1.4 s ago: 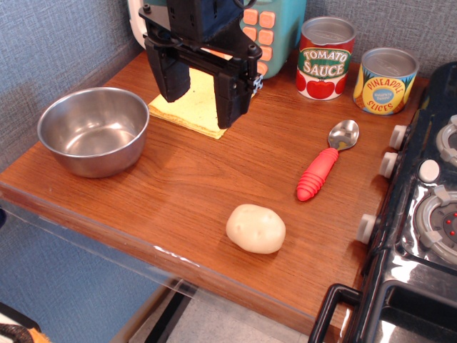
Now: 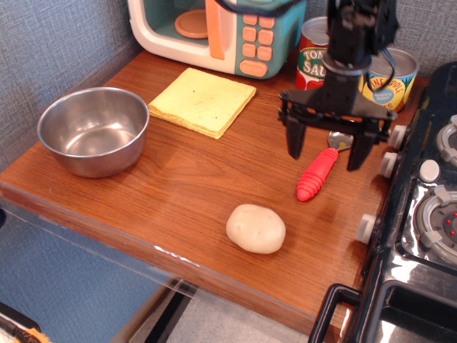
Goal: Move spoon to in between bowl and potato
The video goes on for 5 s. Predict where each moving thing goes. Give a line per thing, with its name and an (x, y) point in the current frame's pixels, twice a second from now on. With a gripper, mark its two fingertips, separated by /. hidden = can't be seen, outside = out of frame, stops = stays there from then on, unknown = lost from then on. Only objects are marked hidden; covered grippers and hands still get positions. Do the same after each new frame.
red-handled spoon: (327, 159) (327, 159) (327, 160) (341, 126) (274, 111) (185, 137) (176, 162) (170, 185) (171, 192) stops
black robot gripper: (295, 158)/(352, 170) (303, 164)/(351, 179) (310, 165)/(341, 176) (325, 131)/(352, 139) (262, 115)/(287, 124) (173, 141)/(197, 150) (162, 167)/(184, 176) (156, 190)/(178, 199) (149, 198)/(177, 209) (140, 198)/(184, 212) (134, 154)/(185, 171)

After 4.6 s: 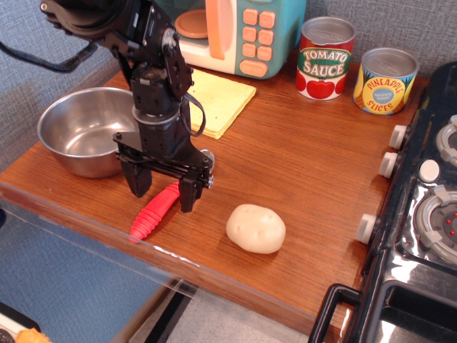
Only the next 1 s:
black robot gripper: (139, 197)/(186, 212) (133, 143)/(185, 161) (124, 134)/(174, 154)

